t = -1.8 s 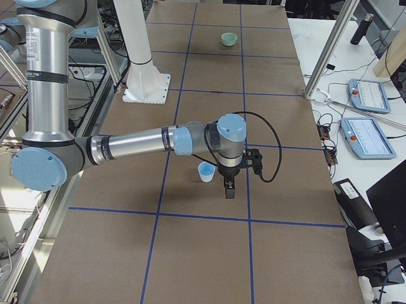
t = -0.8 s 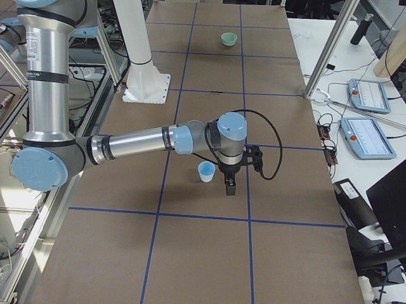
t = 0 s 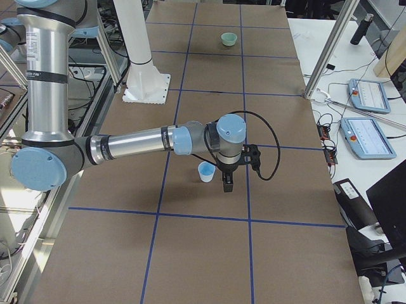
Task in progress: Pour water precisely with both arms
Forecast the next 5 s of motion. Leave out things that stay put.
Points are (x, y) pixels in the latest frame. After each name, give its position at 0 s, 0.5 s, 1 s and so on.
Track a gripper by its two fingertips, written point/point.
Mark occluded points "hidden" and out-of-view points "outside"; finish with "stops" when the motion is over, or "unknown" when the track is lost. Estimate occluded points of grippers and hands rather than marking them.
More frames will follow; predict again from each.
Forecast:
pale green bowl: (229, 39) (229, 39) (229, 39) (229, 39) (229, 39) (229, 39) (229, 39) (229, 39) (231, 40) (234, 42) (236, 46)
robot's left gripper: outside outside outside outside outside (229, 6)/(228, 11) (230, 23)/(229, 28) (230, 30)/(229, 35) (229, 34)/(229, 36) (232, 36)/(232, 36) (236, 44)/(236, 44)
robot's right gripper: (224, 168)/(227, 189) (224, 169)/(226, 190) (224, 167)/(226, 188) (220, 167)/(223, 187) stops

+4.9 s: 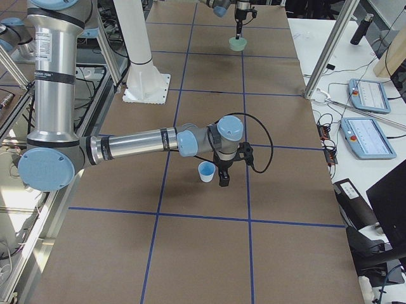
pale green bowl: (237, 44) (232, 57) (227, 70) (221, 84) (221, 86) stops
robot's left gripper: (236, 40)/(236, 40) (229, 62)/(229, 63) (221, 77)/(221, 77) (220, 79)/(220, 79) (219, 79)/(219, 81) (222, 73)/(222, 78) (226, 66)/(227, 71) stops
robot's right gripper: (218, 165)/(222, 184) (218, 166)/(221, 184) (217, 167)/(221, 185) (217, 167)/(220, 186) (217, 167)/(220, 186) (217, 166)/(221, 185) (218, 166)/(225, 184) (204, 177)/(213, 194) (190, 174)/(200, 191) (189, 170)/(202, 185) (194, 169)/(207, 183)

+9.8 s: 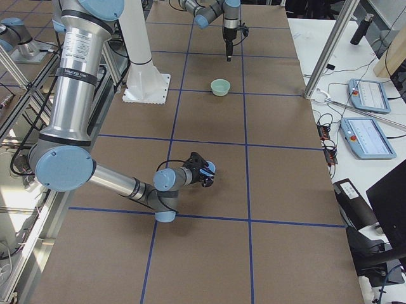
light blue cup: (206, 172) (208, 168) (210, 164) (213, 152) (215, 132) (218, 112) (218, 95) (215, 91) stops
robot's left gripper: (227, 58)/(228, 62) (227, 57)/(228, 62) (228, 57)/(228, 61) (232, 50)/(234, 54) (237, 44)/(238, 48) (239, 41)/(240, 46) (241, 37)/(240, 42) (241, 34)/(240, 39) stops
robot's right gripper: (201, 166)/(213, 177) (202, 167)/(212, 176) (204, 165)/(213, 173) (215, 153)/(224, 161) (229, 133)/(238, 141) (223, 108)/(231, 114) (216, 94)/(222, 98) (213, 91)/(219, 94) (211, 89)/(218, 90) stops

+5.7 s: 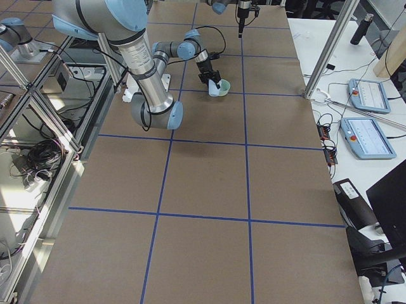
light blue cup: (214, 87) (214, 87) (214, 86) (215, 85) (216, 84) (217, 83) (217, 82) (218, 84) (219, 87) (220, 90) (222, 106)
robot's right gripper: (211, 90)/(219, 89) (211, 90)/(219, 89) (211, 89)/(219, 88) (211, 88)/(220, 86) (213, 87)/(221, 85) (213, 87)/(222, 85) (214, 86)/(223, 84) (215, 83)/(223, 82) (217, 82)/(225, 84) (218, 88)/(225, 92) (219, 102)/(225, 108)

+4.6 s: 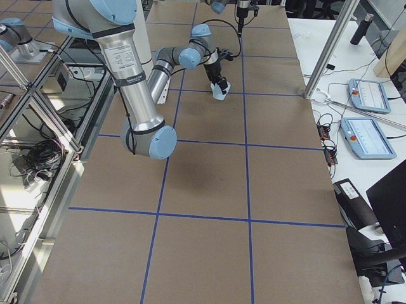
light blue cup: (220, 91) (222, 111) (225, 134) (227, 153) (228, 159) (229, 165) (229, 167) (227, 168) stops
robot's right gripper: (218, 89)/(225, 94) (220, 108)/(225, 116) (220, 140)/(223, 151) (226, 149)/(229, 161) (228, 160)/(231, 172) (227, 162)/(230, 174) (227, 162)/(230, 174) (226, 163)/(230, 175) (223, 161)/(228, 177) (213, 167)/(217, 184) (204, 171)/(209, 188)

